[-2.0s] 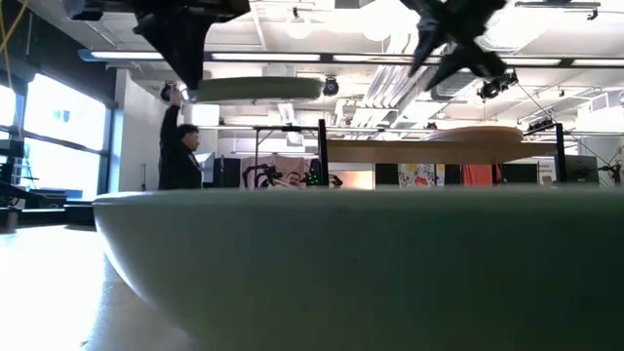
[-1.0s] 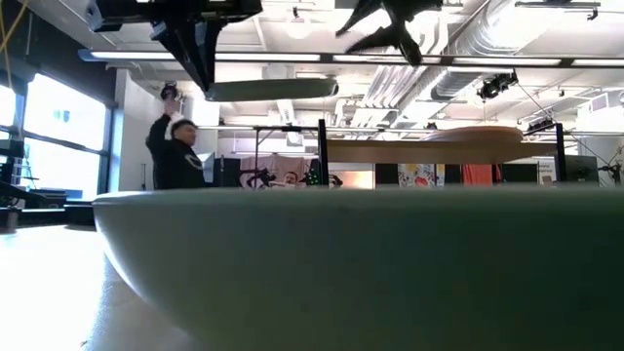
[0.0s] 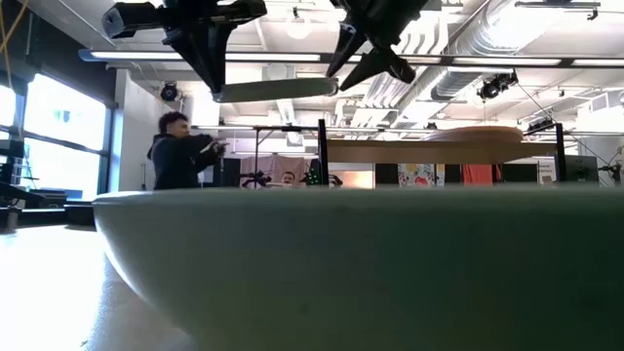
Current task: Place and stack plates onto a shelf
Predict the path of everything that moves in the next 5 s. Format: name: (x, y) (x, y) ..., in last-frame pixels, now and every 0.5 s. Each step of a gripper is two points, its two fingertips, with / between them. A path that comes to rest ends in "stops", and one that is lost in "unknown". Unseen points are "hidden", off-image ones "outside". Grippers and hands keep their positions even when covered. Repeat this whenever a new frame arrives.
green plate: (276, 90) (284, 84) (287, 80) (306, 78) (345, 77) (410, 68) (452, 71) (462, 85) (469, 99) (466, 111) (462, 116)
robot's left gripper: (222, 91)/(222, 91) (235, 87)/(235, 87) (238, 87)/(233, 88) (240, 87)/(229, 91) (242, 80)/(235, 85) (242, 80)/(237, 85) (243, 80)/(237, 85) (242, 81)/(237, 85) (251, 77)/(246, 81) stops
robot's right gripper: (330, 78)/(341, 88) (336, 87)/(340, 91) (338, 90)/(338, 90) (346, 95)/(346, 95) (395, 80)/(395, 80) (459, 67)/(459, 67) (497, 65)/(497, 65) (505, 92)/(505, 92) (516, 95)/(516, 95) (513, 108)/(513, 108) (508, 114)/(508, 114)

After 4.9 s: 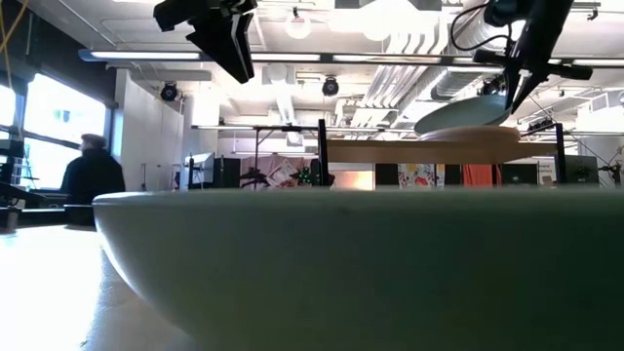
green plate: (462, 116) (464, 117) (466, 119) (467, 126) stops
robot's left gripper: (252, 77)/(247, 81) (252, 77)/(247, 81) (252, 77)/(247, 81) (252, 77)/(247, 81) (246, 88)/(244, 90) (193, 121)/(190, 122) (126, 138)/(116, 139) (19, 154)/outside outside outside outside
robot's right gripper: (508, 113)/(508, 113) (507, 114)/(507, 114) (506, 114)/(507, 114) (500, 112)/(512, 115) (490, 97)/(501, 103) (483, 62)/(492, 73) (469, 39)/(478, 53) (453, 68)/(464, 83) (427, 75)/(439, 92) (434, 70)/(444, 88) (436, 68)/(445, 86)

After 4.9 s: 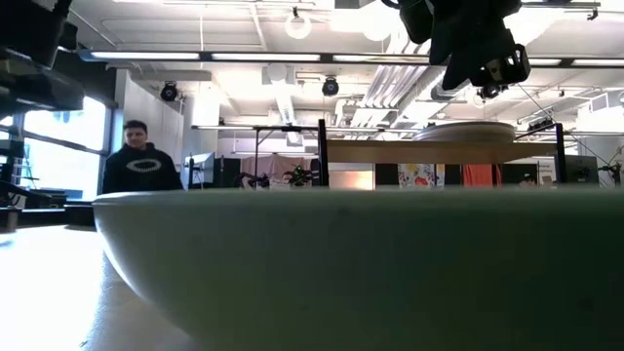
orange plate: hidden hidden hidden hidden (64, 131) (162, 115) (234, 83) (263, 62) (279, 53) (288, 49) (290, 55)
robot's left gripper: outside outside outside outside (108, 108)/(108, 108) (162, 92)/(162, 92) (201, 66)/(201, 66) (224, 54)/(224, 53) (241, 39)/(241, 39) (243, 41)/(245, 41) (251, 54)/(257, 51)
robot's right gripper: (436, 68)/(445, 86) (436, 68)/(445, 86) (436, 68)/(445, 86) (416, 50)/(424, 71) outside outside/(317, 13) (317, 18)/(323, 23) (320, 28)/(328, 32) (329, 41)/(333, 44) (331, 44)/(332, 44) (335, 55)/(336, 55)

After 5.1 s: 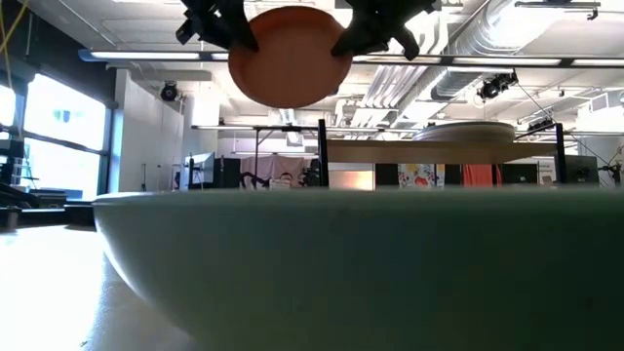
orange plate: (291, 57) (343, 47) (426, 50) (494, 65) (487, 76) (481, 87) (471, 104) (461, 118) (459, 120) (461, 118) (464, 116)
robot's left gripper: (252, 54)/(258, 49) (248, 20)/(255, 12) (243, 24)/(250, 16) stops
robot's right gripper: (335, 54)/(336, 54) (383, 41)/(383, 41) (467, 42)/(468, 42) (548, 55)/(548, 55) (509, 66)/(510, 66) (514, 90)/(514, 91) (503, 107)/(503, 108) (492, 119)/(492, 119) (486, 121)/(490, 125) (479, 116)/(486, 124) (482, 111)/(489, 119)

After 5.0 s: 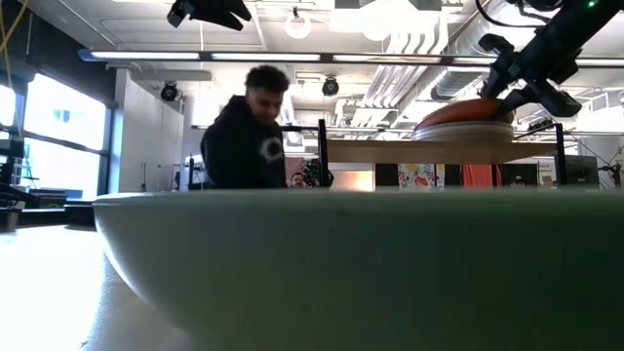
robot's right gripper: (482, 110)/(489, 118) (482, 111)/(489, 119) (493, 105)/(503, 112) (489, 102)/(499, 110) (505, 85)/(517, 93) (496, 110)/(508, 115) (493, 108)/(505, 113) (497, 116)/(509, 120) (454, 106)/(465, 113) (448, 121)/(459, 126) (453, 126)/(464, 131)

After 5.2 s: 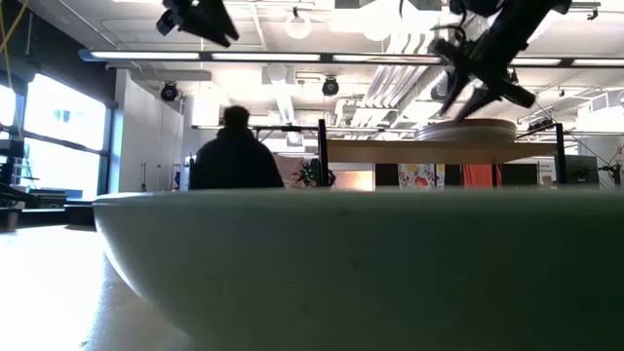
dark plate: (129, 214) (129, 214) (129, 214) (129, 214) (129, 214) (129, 214) (135, 214) (147, 214) hidden hidden hidden
robot's left gripper: (232, 45)/(239, 39) (190, 91)/(197, 88) (189, 148)/(197, 149) (172, 185)/(180, 189) (158, 205)/(165, 211) (161, 208)/(168, 213) (167, 210)/(170, 213) (172, 212)/(172, 212) stops
robot's right gripper: (441, 117)/(451, 123) (405, 56)/(409, 68) (404, 54)/(407, 66) (410, 61)/(412, 73) stops

